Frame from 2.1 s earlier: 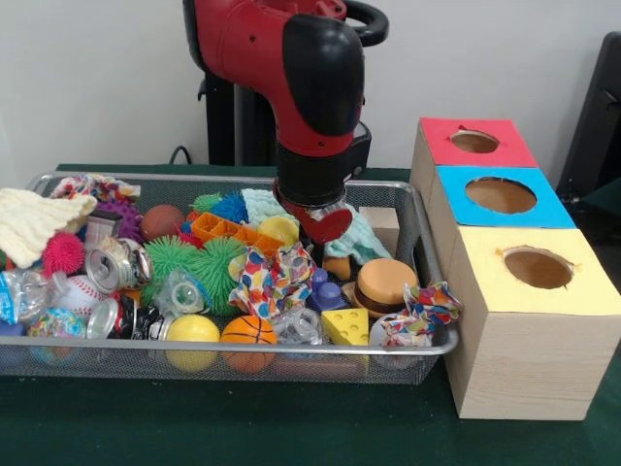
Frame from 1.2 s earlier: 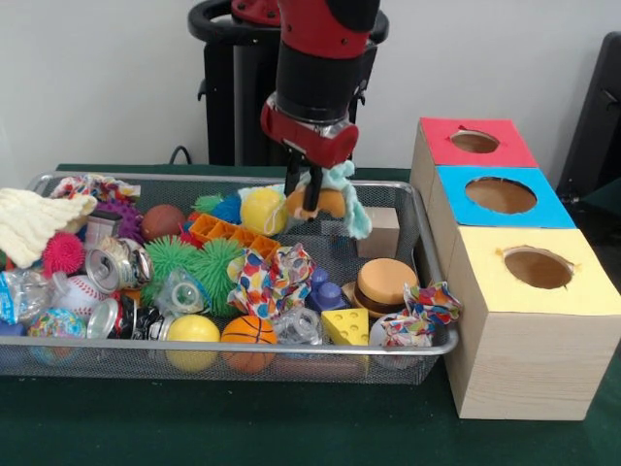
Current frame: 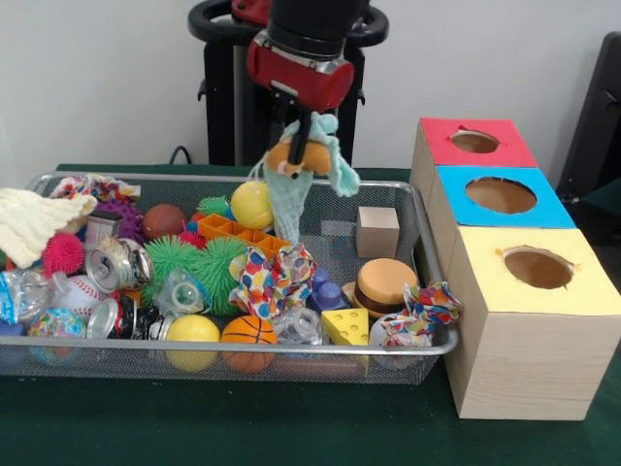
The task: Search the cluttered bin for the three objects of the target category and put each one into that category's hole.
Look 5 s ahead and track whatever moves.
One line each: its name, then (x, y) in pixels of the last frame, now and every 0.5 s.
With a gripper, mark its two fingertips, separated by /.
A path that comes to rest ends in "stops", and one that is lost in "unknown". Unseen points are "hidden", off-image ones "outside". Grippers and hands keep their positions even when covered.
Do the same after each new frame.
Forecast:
small brown plush animal: (298, 159) (180, 164) (145, 170) (145, 233) (145, 233) (145, 233) (145, 233) (146, 234) (148, 237) (152, 238) (162, 233)
mint green cloth: (305, 174) (227, 183) (198, 183) (182, 200) (182, 200) (183, 200) (186, 200) (189, 202) (195, 205) (209, 204) (245, 202)
orange plastic toy block: (243, 238) (242, 238) (243, 241) (244, 242) (244, 242) (244, 242) (244, 242) (246, 242) (250, 243) (254, 243) (259, 242)
blue spiky ball: (241, 218) (264, 220) (267, 217) (267, 217) (267, 217) (267, 217) (267, 217) (268, 218) (271, 219) (274, 220) (278, 224)
gripper: (278, 155)/(269, 151) (168, 160)/(161, 155) (128, 166)/(122, 161) (148, 178)/(124, 161) (159, 186)/(134, 169) (167, 193)/(142, 177) (184, 206)/(159, 190) (201, 212)/(177, 197) (203, 204)/(203, 204) (215, 202)/(215, 202) (259, 196)/(259, 196)

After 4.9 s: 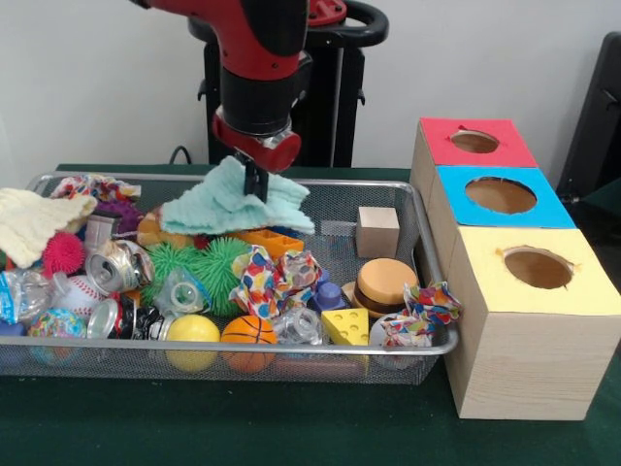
mint green cloth: (237, 202) (277, 202) (293, 206) (297, 211) (296, 211) (296, 213) (295, 215) (287, 211) (249, 203) (234, 202) (244, 205)
yellow tennis ball: hidden (236, 192) (233, 193) (228, 197) (225, 198) (224, 200) (223, 200) (217, 201) hidden hidden (199, 205)
crumpled polka-dot paper: (276, 282) (275, 281) (275, 281) (275, 281) (275, 281) (275, 281) (273, 279) (272, 260) (283, 262) (284, 277) (284, 277)
gripper: (255, 196)/(255, 196) (291, 196)/(291, 196) (311, 198)/(308, 196) (345, 201)/(321, 189) (352, 208)/(326, 195) (331, 233)/(304, 219) (307, 247)/(281, 232) (257, 233)/(234, 216) (189, 212)/(170, 194) (172, 192)/(156, 173) (186, 184)/(169, 165)

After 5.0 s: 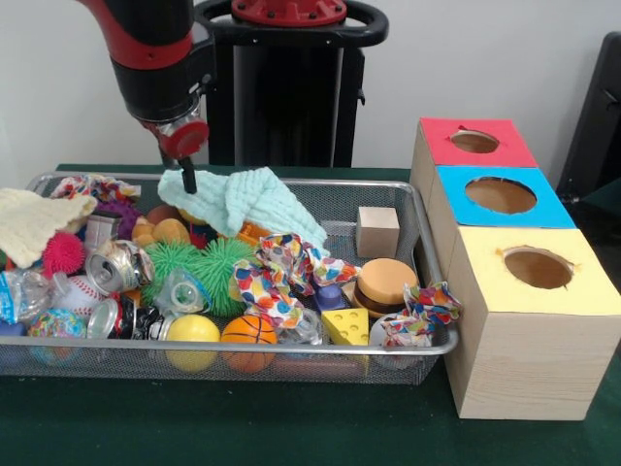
small brown plush animal: (160, 233) (160, 233) (160, 233) (160, 233) (160, 234) (160, 235) (159, 234) (157, 234) (160, 236) (166, 228) (181, 193)
mint green cloth: (244, 205) (244, 205) (244, 205) (244, 205) (244, 205) (244, 205) (245, 205) (250, 205) (250, 205) (251, 205) (262, 205)
green spiky ball: (171, 270) (171, 270) (171, 270) (171, 270) (171, 270) (171, 270) (169, 269) (170, 265) (169, 259) (172, 257) (183, 238)
crushed silver can: (119, 267) (119, 267) (119, 267) (119, 267) (119, 267) (119, 267) (119, 267) (123, 269) (127, 277) stops
gripper: (184, 184)/(167, 165) (201, 186)/(182, 168) (199, 197)/(180, 178) (192, 218)/(169, 200) (172, 232)/(149, 213) (160, 239)/(139, 220) (161, 243)/(141, 224) (164, 246)/(145, 227) (156, 239)/(156, 238) (163, 231)/(163, 231) (175, 191)/(175, 191)

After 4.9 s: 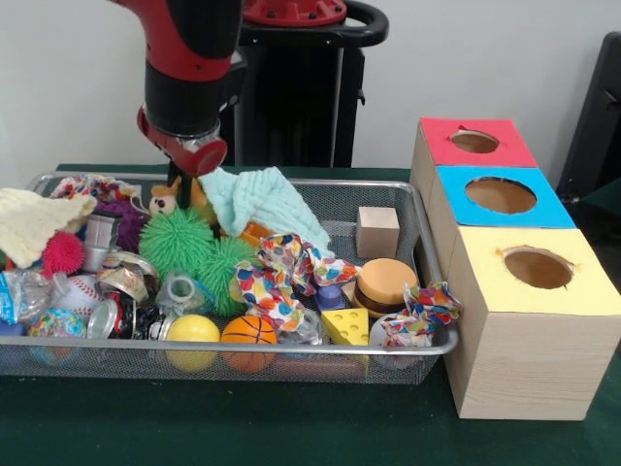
small brown plush animal: (178, 199) (195, 171) (247, 159) (303, 173) (317, 202) (315, 219) stops
mint green cloth: (260, 205) (269, 207) (267, 209) (251, 206) stops
green spiky ball: (177, 243) (207, 219) (260, 208) (316, 220) (347, 237) (358, 248) stops
crumpled polka-dot paper: (285, 278) (285, 278) (285, 278) (293, 278) (310, 284) (320, 288) stops
gripper: (174, 198)/(173, 198) (195, 167)/(195, 167) (242, 158)/(242, 158) (301, 170)/(301, 170) (341, 187)/(316, 175) (344, 195)/(316, 180) (341, 198)/(313, 182) (307, 206)/(280, 189) (275, 221)/(249, 202) (284, 216)/(258, 198) (309, 202)/(283, 185)

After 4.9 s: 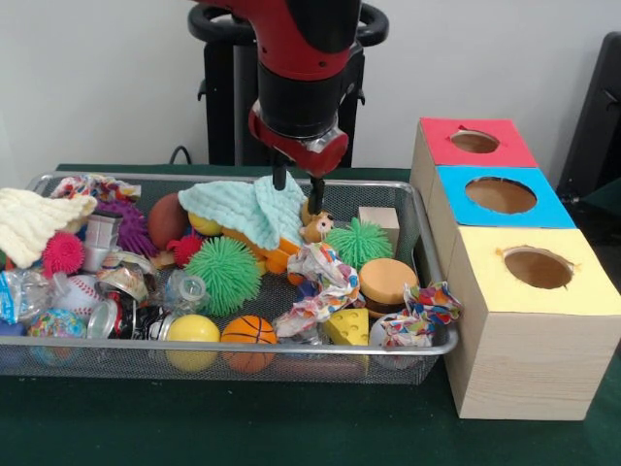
gripper: (303, 205)/(277, 188) (328, 194)/(303, 178) (343, 197)/(318, 183) (351, 209)/(326, 196) (327, 201)/(303, 187) (306, 202)/(282, 187) (302, 207)/(278, 192) (310, 230)/(285, 216) (320, 239)/(295, 225) (325, 226)/(300, 210) (318, 210)/(314, 208)

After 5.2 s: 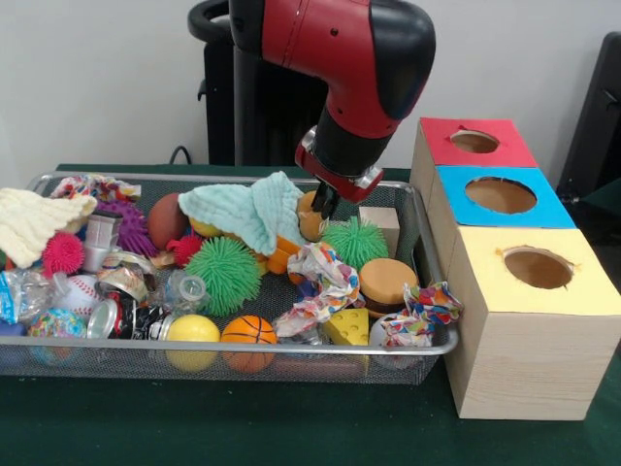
small brown plush animal: (312, 216) (310, 218) (315, 220) (310, 220) (310, 222) (315, 223) hidden hidden hidden (341, 220) (341, 217)
mint green cloth: (247, 212) (247, 212) (247, 212) (245, 209) (241, 208) (244, 217) (249, 226) (261, 226) (270, 225) (271, 224) (273, 220)
yellow tennis ball: (209, 216) (209, 216) (209, 216) (209, 216) (209, 216) (211, 217) (216, 221) (223, 224) (229, 227) stops
green spiky ball: (354, 247) (354, 247) (355, 247) (354, 247) (354, 247) (354, 248) (359, 249) (367, 250) stops
gripper: (315, 209)/(315, 209) (308, 216)/(308, 216) (313, 229)/(288, 212) (302, 225)/(277, 207) (284, 217)/(261, 198) (295, 236)/(272, 218) (309, 261)/(287, 244) (324, 261)/(301, 245) (326, 259)/(303, 244) (316, 251)/(300, 241) (301, 230)/(301, 230)

